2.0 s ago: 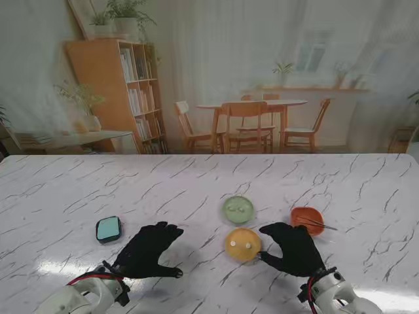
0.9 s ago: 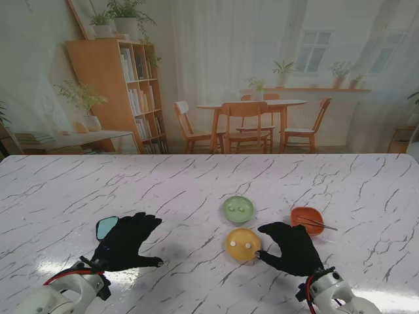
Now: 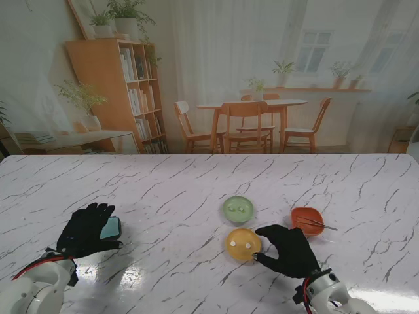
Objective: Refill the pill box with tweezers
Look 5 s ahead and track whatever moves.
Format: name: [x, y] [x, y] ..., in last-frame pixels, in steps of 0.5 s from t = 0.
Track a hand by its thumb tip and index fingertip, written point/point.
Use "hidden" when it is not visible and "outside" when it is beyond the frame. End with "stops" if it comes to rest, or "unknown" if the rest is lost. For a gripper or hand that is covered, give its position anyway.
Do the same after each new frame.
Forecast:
teal and black pill box: [109, 230] [109, 230] [109, 229] [108, 228] [108, 230] [121, 228] [153, 228] [187, 232] [196, 230] stops
left black-gloved robot hand: [121, 245]/[114, 207] [116, 243]/[109, 207] [117, 243]/[112, 211] [116, 241]/[112, 211] [116, 244]/[112, 213] [127, 242]/[125, 210] [158, 245]/[158, 209] [191, 249]/[194, 214] [200, 245]/[203, 214] [199, 247]/[205, 213] [192, 247]/[194, 207]

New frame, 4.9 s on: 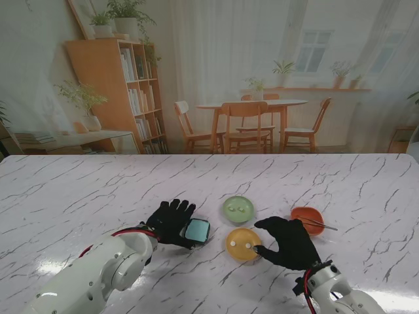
left black-gloved robot hand: [193, 247]/[194, 206] [187, 247]/[191, 209] [188, 245]/[193, 210] [187, 245]/[192, 213] [187, 245]/[192, 214] stops
right black-gloved robot hand: [254, 248]/[255, 225] [254, 249]/[254, 226] [253, 246]/[252, 225] [243, 232]/[240, 224] [229, 229]/[225, 227] [219, 232]/[215, 231] [216, 232]/[213, 232] [213, 231]/[210, 231] [211, 229]/[209, 228] [209, 227]/[207, 225] [206, 223]/[202, 220]

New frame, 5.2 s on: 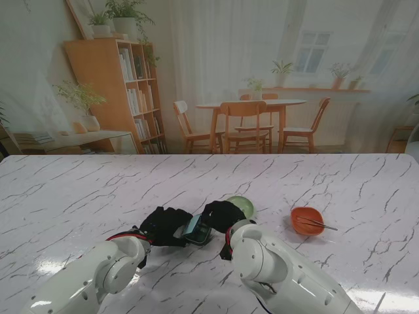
left black-gloved robot hand: [186, 245]/[191, 216] [186, 245]/[188, 215] [181, 249]/[183, 217] [164, 229]/[159, 193] [157, 234]/[149, 196] [157, 237]/[148, 201] [160, 238]/[151, 202] [161, 238]/[151, 203] [160, 237]/[150, 203] [158, 237]/[148, 204] [157, 238]/[147, 206]
right black-gloved robot hand: [205, 222]/[201, 218] [199, 218]/[194, 214] [202, 221]/[196, 215] [234, 222]/[234, 212] [279, 231]/[281, 212] [308, 233]/[310, 213] [315, 231]/[316, 213] [314, 228]/[312, 213] [311, 225]/[308, 212] [307, 224]/[304, 214] [308, 226]/[305, 215]

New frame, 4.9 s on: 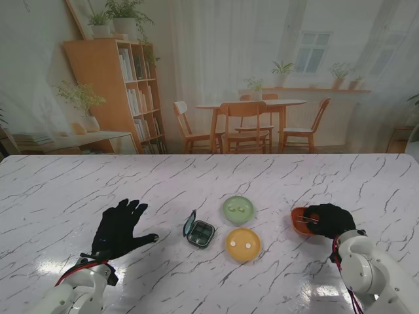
metal tweezers: [315, 221] [316, 221] [316, 221] [314, 219] [313, 219] [316, 221] [322, 222] [317, 224] [287, 233] [269, 241] [264, 237]
left black-gloved robot hand: [157, 237]/[147, 205] [157, 239]/[146, 208] [156, 240]/[146, 209] [156, 240]/[146, 210] [156, 242]/[146, 212] [156, 243]/[146, 213] [156, 243]/[147, 215] [156, 243]/[147, 214] [155, 244]/[147, 216] stops
right black-gloved robot hand: [308, 226]/[304, 215] [309, 226]/[306, 216] [311, 225]/[307, 215] [311, 224]/[307, 214] [312, 223]/[308, 214] [317, 224]/[313, 216] [323, 225]/[319, 218] [317, 227]/[312, 220] [289, 237]/[283, 229] [272, 245]/[266, 237] [266, 241]/[261, 233]

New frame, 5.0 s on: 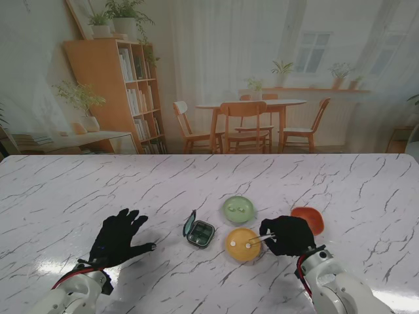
metal tweezers: [264, 237] [263, 237] [262, 239] [262, 239] [262, 239] [262, 236] [240, 231] [223, 228] [217, 228] [221, 228] [234, 230]
round white pill: [248, 246] [248, 246] [248, 246] [248, 246] [248, 245] [247, 242] [226, 237] [209, 234] [204, 235] [202, 239] [200, 241]
right black-gloved robot hand: [266, 241]/[261, 233] [265, 241]/[261, 233] [264, 242]/[259, 234] [264, 242]/[259, 234] [264, 242]/[259, 234] [264, 239]/[259, 232] [242, 234]/[238, 227] [225, 231]/[221, 224] [219, 232]/[215, 224] [223, 231]/[220, 224] [236, 233]/[232, 226]

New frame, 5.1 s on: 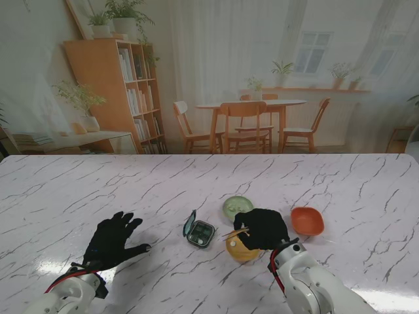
metal tweezers: [238, 232] [247, 237] [248, 238] [245, 236] [245, 236] [245, 235] [238, 232] [221, 229] [218, 230] [223, 227] [229, 221]
round white pill: [233, 243] [233, 243] [233, 243] [232, 243] [231, 242] [230, 241] [225, 238] [208, 235] [204, 241] stops
right black-gloved robot hand: [240, 234]/[236, 227] [250, 239]/[246, 231] [251, 240]/[247, 232] [247, 239]/[243, 231] [247, 239]/[243, 231] [247, 238]/[243, 230] [241, 234]/[237, 227] [223, 232]/[220, 224] [220, 233]/[216, 225] [226, 229]/[222, 221] [232, 224]/[230, 215]

